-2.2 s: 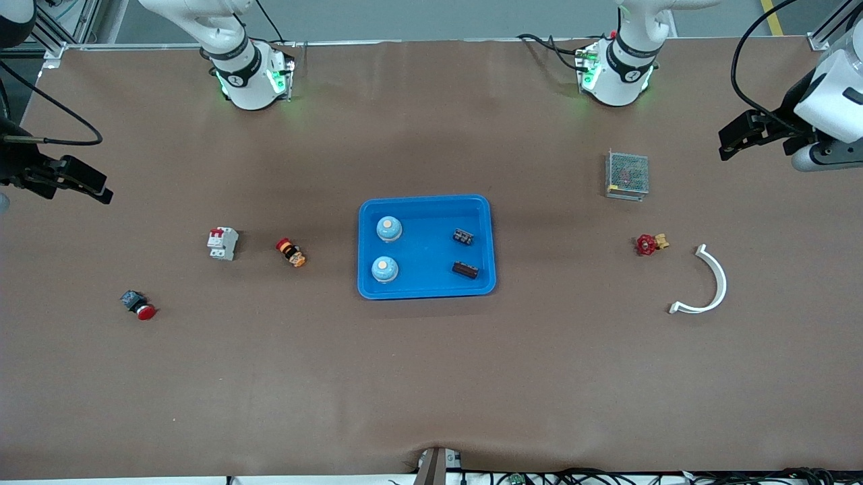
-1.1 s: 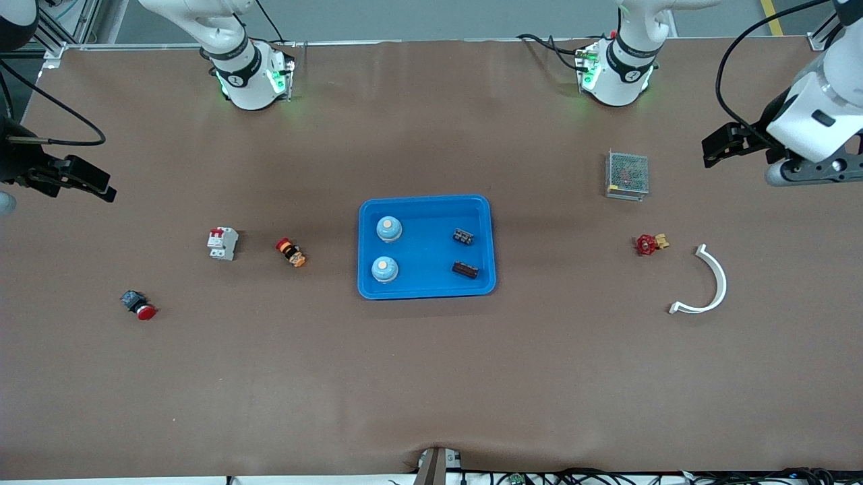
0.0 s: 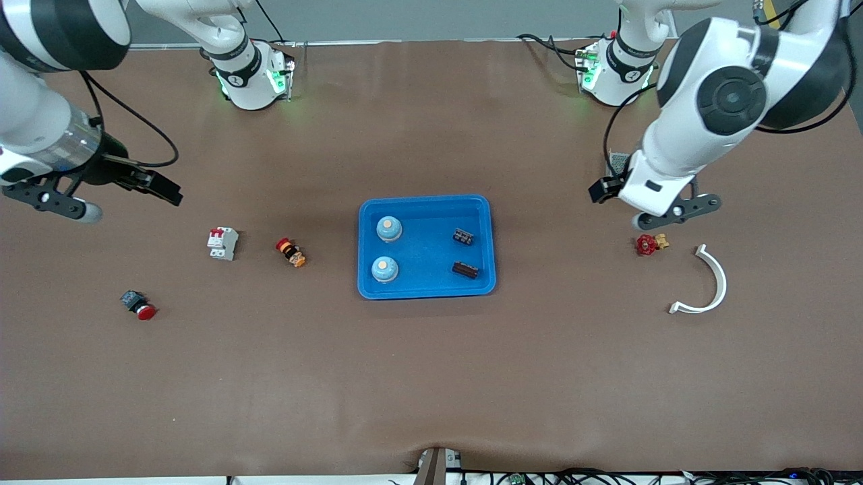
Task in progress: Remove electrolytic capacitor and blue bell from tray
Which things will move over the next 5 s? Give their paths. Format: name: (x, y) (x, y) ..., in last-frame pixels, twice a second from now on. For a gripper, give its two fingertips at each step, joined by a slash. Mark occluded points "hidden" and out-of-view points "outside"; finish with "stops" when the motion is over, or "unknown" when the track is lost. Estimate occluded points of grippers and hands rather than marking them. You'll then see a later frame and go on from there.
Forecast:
light blue bell: (384, 269) (384, 269) (384, 269) (384, 269) (384, 269) (384, 269) (384, 269) (384, 269) (387, 270) (403, 260) (368, 252)
robot's left gripper: (599, 200)/(644, 186) (557, 213)/(595, 194) (514, 225)/(545, 201) (492, 233)/(515, 207) (480, 238)/(496, 213) (473, 239)/(485, 217) (464, 238)/(474, 218) (459, 241)/(467, 223) (460, 244)/(467, 229) (461, 246)/(466, 235) (476, 240)/(482, 229)
robot's right gripper: (136, 187)/(180, 201) (205, 183)/(236, 211) (286, 197)/(302, 231) (343, 216)/(353, 250) (362, 244)/(370, 278) (371, 252)/(378, 286) (377, 248)/(384, 282) (376, 253)/(384, 285) (381, 263)/(386, 284) (398, 250)/(405, 271) (390, 237)/(401, 257)

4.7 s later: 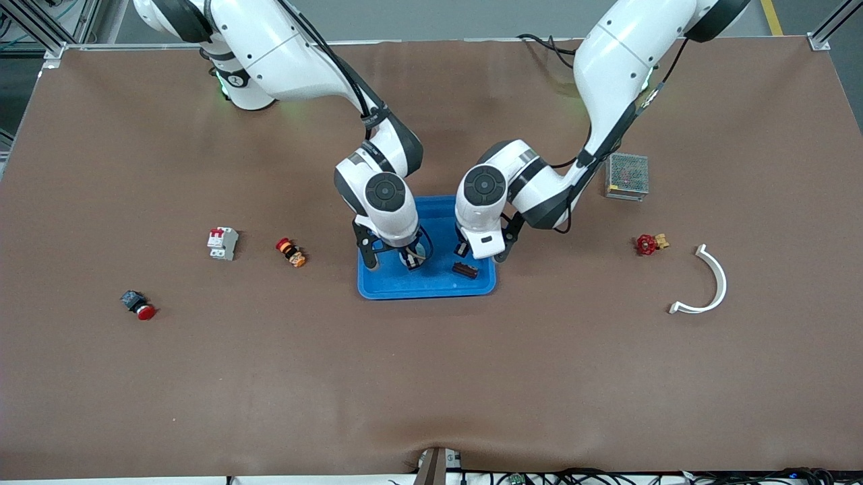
light blue bell: (414, 252) (334, 252) (239, 261) (179, 273) (167, 275) (155, 273) (161, 274) (175, 276) (183, 278) stops
black electrolytic capacitor: (464, 247) (487, 244) (538, 244) (589, 244) (612, 241) (614, 238) (615, 232) hidden hidden hidden (615, 232)
robot's left gripper: (466, 246)/(471, 235) (487, 239)/(494, 228) (544, 239)/(553, 229) (600, 234)/(610, 225) (615, 235)/(625, 227) (612, 237)/(621, 229) (608, 244)/(629, 226) (604, 268)/(630, 246) (569, 285)/(593, 260) (525, 292)/(546, 263) (483, 287)/(500, 257)
robot's right gripper: (405, 243)/(413, 263) (347, 239)/(364, 258) (215, 262)/(241, 273) (153, 278)/(182, 282) (156, 275)/(183, 278) (135, 277)/(162, 276) (147, 277)/(172, 276) (169, 280)/(192, 280) (161, 276)/(196, 278) (178, 269)/(213, 275) (276, 252)/(311, 260)

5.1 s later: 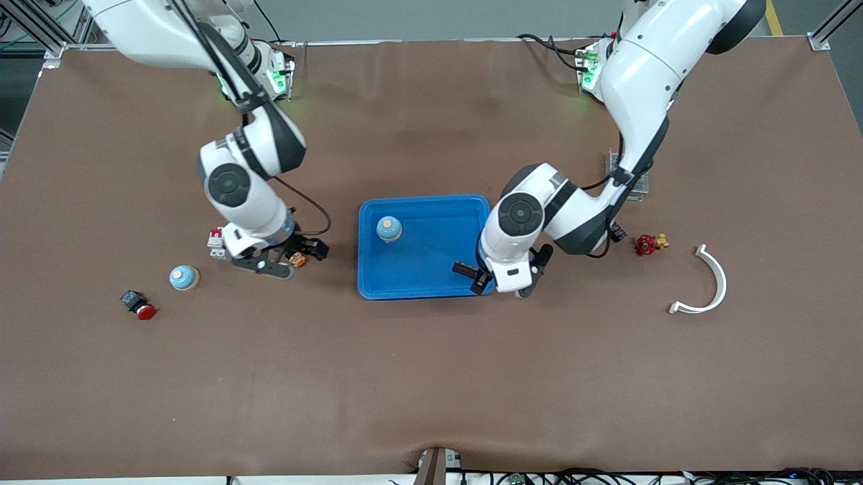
light blue bell: (388, 229) (388, 229) (389, 229) (391, 228) hidden hidden hidden (297, 266) (256, 281) (242, 283) (240, 284)
dark brown electrolytic capacitor: (465, 271) (465, 271) (465, 271) (467, 271) (474, 272) (484, 274) (539, 278) (595, 283) (638, 283) (660, 283) (658, 280)
robot's left gripper: (479, 285)/(495, 256) (463, 274)/(472, 251) (457, 274)/(464, 255) (457, 272)/(461, 262) (459, 273)/(463, 263) (485, 271)/(490, 260) (546, 272)/(553, 261) (594, 271)/(601, 262) (637, 272)/(645, 264) (657, 274)/(666, 267) (653, 275)/(662, 268)
robot's right gripper: (286, 249)/(320, 256) (341, 222)/(375, 231) (369, 216)/(402, 225) (372, 223)/(405, 232) (371, 227)/(403, 237) (380, 230)/(402, 236) (357, 243)/(381, 250) (282, 266)/(308, 270) (243, 283)/(269, 284) (229, 287)/(255, 286) (226, 289)/(250, 287)

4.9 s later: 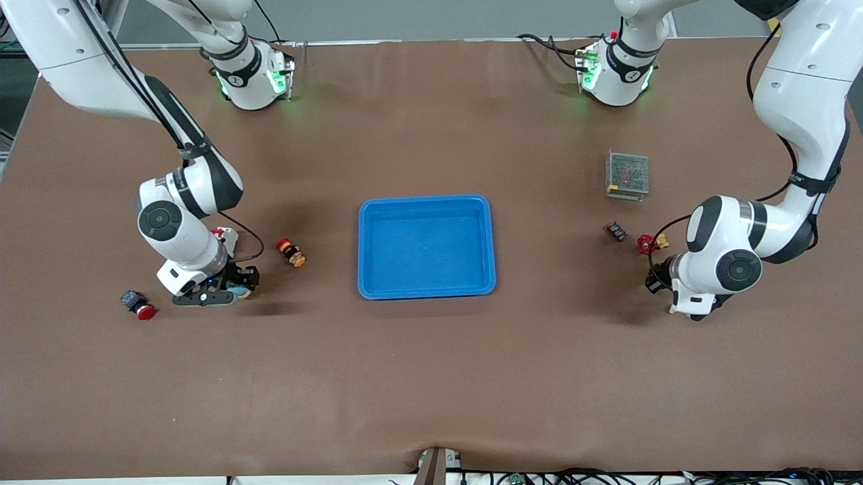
robot's left gripper: (653, 275)/(662, 268) (648, 283)/(670, 264) (651, 295)/(679, 272) (664, 302)/(697, 279) (676, 294)/(715, 274) (688, 277)/(736, 259) (703, 240)/(759, 231) (741, 209)/(802, 203) (757, 187)/(821, 180) (760, 168)/(821, 161) (755, 162)/(815, 155)
robot's right gripper: (226, 289)/(251, 288) (230, 285)/(254, 284) (231, 284)/(255, 282) (223, 281)/(258, 280) (181, 289)/(222, 289) (120, 285)/(166, 281) (63, 240)/(117, 240) (16, 178)/(72, 183) (23, 172)/(78, 176) (41, 172)/(93, 175) (52, 171)/(103, 174)

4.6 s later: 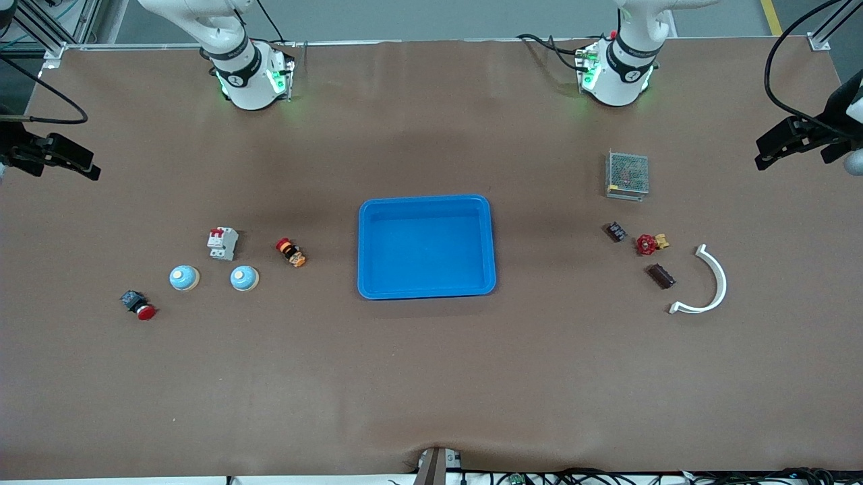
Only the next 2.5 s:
robot's right gripper: (46, 172)/(98, 176) (54, 171)/(106, 174) (53, 171)/(105, 175) (11, 153)/(69, 157) (22, 170)/(79, 174) (24, 172)/(80, 177)

